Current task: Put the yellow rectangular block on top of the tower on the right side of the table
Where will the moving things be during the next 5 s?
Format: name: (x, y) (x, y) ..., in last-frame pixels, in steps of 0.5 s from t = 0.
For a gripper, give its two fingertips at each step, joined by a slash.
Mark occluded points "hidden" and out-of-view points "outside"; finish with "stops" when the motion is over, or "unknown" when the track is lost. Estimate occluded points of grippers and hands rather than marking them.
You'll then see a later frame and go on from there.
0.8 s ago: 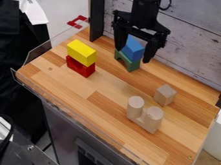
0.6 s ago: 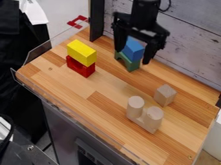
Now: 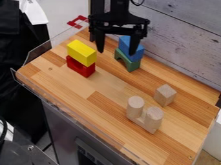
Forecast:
yellow rectangular block: (82, 53) (82, 53) (82, 53) (82, 53) (82, 53) (82, 53) (82, 53) (84, 50) (86, 47) (106, 46) (133, 57)
black robot gripper: (101, 52)/(132, 55) (91, 47)/(119, 44) (82, 46)/(108, 39) (78, 48)/(99, 39) (75, 52)/(93, 41) (72, 53)/(89, 41) (72, 55)/(88, 43) (75, 52)/(88, 42) (78, 49)/(89, 41) (97, 48)/(109, 41) (124, 60)/(138, 52)

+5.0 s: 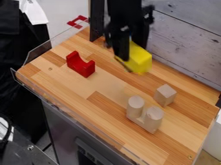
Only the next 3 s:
yellow rectangular block: (133, 57) (146, 74) (150, 85) (148, 92) (147, 97) (148, 100) (147, 106)
black robot gripper: (124, 60)/(138, 52) (137, 78)/(151, 69) (141, 89)/(154, 79) (141, 96)/(153, 86) (141, 102)/(153, 91) (141, 105)/(154, 94) (138, 111)/(158, 95)

